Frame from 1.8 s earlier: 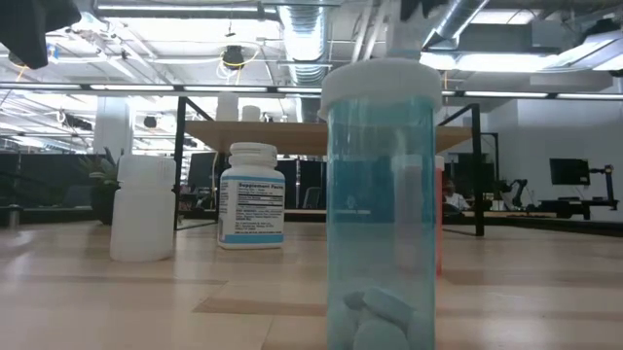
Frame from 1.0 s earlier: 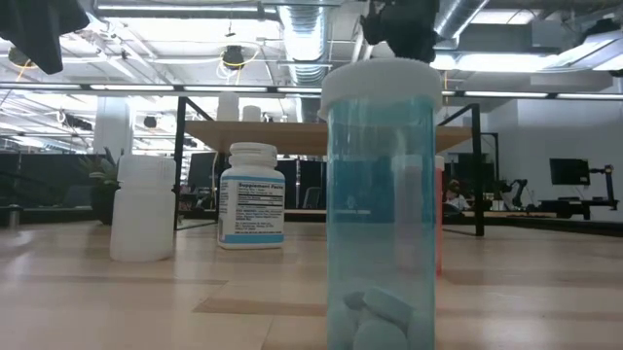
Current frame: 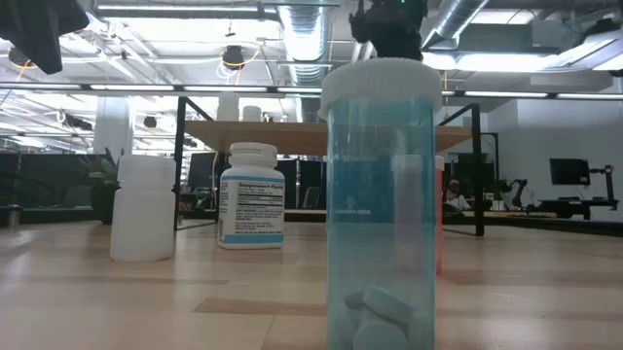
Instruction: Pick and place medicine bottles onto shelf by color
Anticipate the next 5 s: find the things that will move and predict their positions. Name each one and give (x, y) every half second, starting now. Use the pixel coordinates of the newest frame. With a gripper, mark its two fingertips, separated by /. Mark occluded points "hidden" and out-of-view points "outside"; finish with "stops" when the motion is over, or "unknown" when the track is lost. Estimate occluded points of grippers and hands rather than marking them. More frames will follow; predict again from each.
white supplement bottle with blue label: (251, 196) (251, 196) (251, 196) (251, 196) (251, 196) (251, 196) (251, 196) (251, 196) (273, 216) (284, 227) (284, 227)
robot's left gripper: (55, 73)/(14, 44) (55, 73)/(15, 44) (56, 72)/(16, 44) (56, 71)/(14, 41) (52, 69)/(8, 38) (57, 68)/(16, 37) (57, 68)/(16, 37) (57, 68)/(16, 37) (58, 68)/(16, 36) (64, 67)/(27, 36) (147, 60)/(143, 18)
robot's right gripper: (381, 93)/(389, 100) (381, 18)/(388, 34) outside outside (261, 14)/(266, 51) (248, 109)/(248, 122) (248, 118)/(251, 127) (248, 117)/(252, 127) (255, 163)/(257, 164) (292, 142)/(293, 148) (406, 3)/(395, 35)

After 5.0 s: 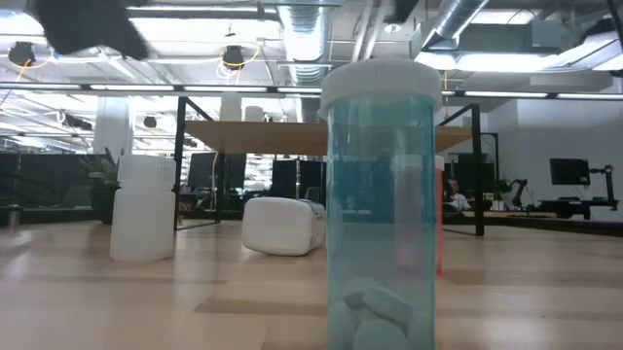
white supplement bottle with blue label: (284, 227) (284, 227) (284, 227) (284, 227) (294, 227) (254, 225) (222, 223) (222, 223) (222, 223) (218, 222) (281, 147)
robot's left gripper: (147, 60)/(143, 18) (286, 116)/(315, 59) (287, 167)/(327, 133) (245, 191)/(283, 172) (253, 216)/(290, 203) (213, 197)/(231, 201) (202, 149)/(212, 151) (241, 147)/(260, 139) (254, 202)/(276, 207) (248, 231)/(266, 241) (287, 186)/(306, 183)
robot's right gripper: (406, 3)/(395, 35) outside outside outside outside outside outside outside stops

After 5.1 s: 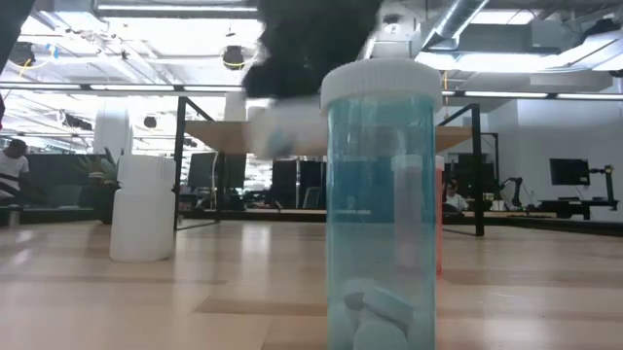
white supplement bottle with blue label: (297, 128) (376, 47) (411, 45) (420, 66) hidden hidden hidden hidden hidden hidden hidden
robot's left gripper: (321, 149)/(341, 141) (394, 16)/(413, 9) (417, 26)/(436, 17) (418, 53)/(439, 44) (418, 62)/(438, 52) (421, 80)/(440, 70) (424, 84)/(443, 74) (419, 89)/(443, 76) (428, 50)/(454, 33) (433, 56)/(454, 48) (420, 91)/(422, 90)

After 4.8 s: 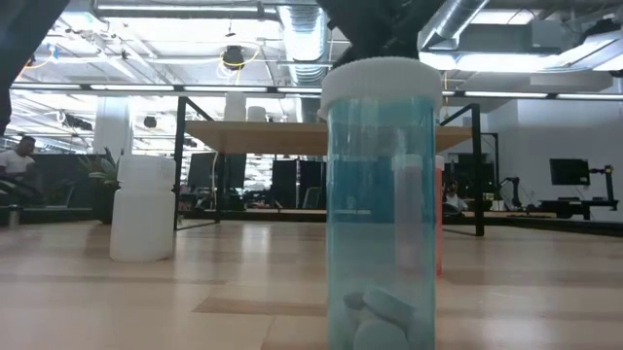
robot's left gripper: (415, 88)/(421, 86) (418, 91)/(418, 91) (422, 86)/(422, 86) (384, 23)/(390, 12) outside outside outside outside outside outside (146, 143)/(73, 131)
robot's right gripper: outside outside outside outside outside outside outside outside/(616, 43) outside outside/(618, 84) outside/(621, 93)

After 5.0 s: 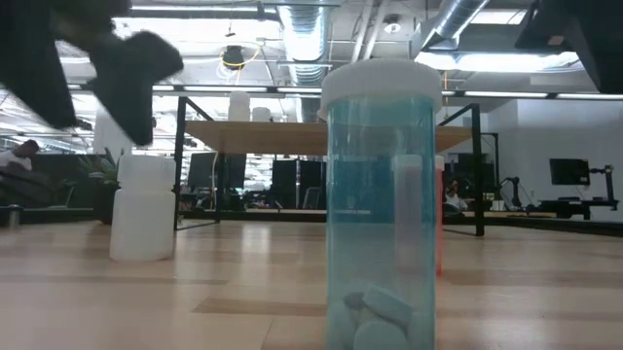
small plain white bottle: (143, 208) (143, 208) (139, 200) (187, 106) (230, 68) (237, 94) (239, 104) stops
robot's left gripper: (146, 143)/(73, 131) (182, 186)/(122, 189) (173, 186)/(138, 188) (203, 61)/(190, 47) (246, 58)/(245, 53) (241, 83)/(241, 80) (243, 98)/(243, 96) (241, 98)/(243, 93) (258, 68)/(261, 57) (221, 10)/outside outside
robot's right gripper: outside/(621, 93) outside outside outside outside outside outside outside outside outside outside

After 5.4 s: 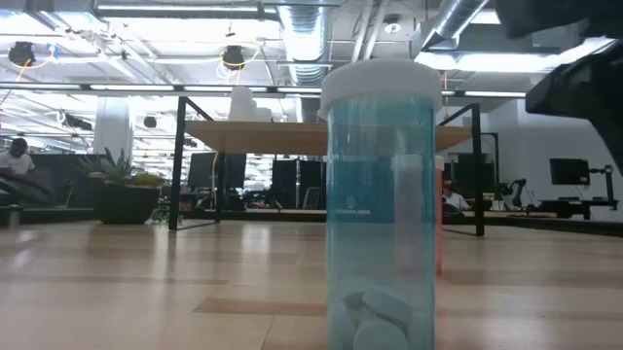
yellow pill bottle: hidden hidden hidden (598, 130) (498, 45) (364, 54) hidden hidden hidden hidden hidden
robot's right gripper: outside outside/(610, 205) outside/(602, 203) outside outside/(464, 11) (361, 49)/(356, 55) (344, 101)/(340, 102) (336, 104)/(331, 105) (330, 101)/(324, 100) (333, 99)/(326, 100) (334, 105)/(328, 106)

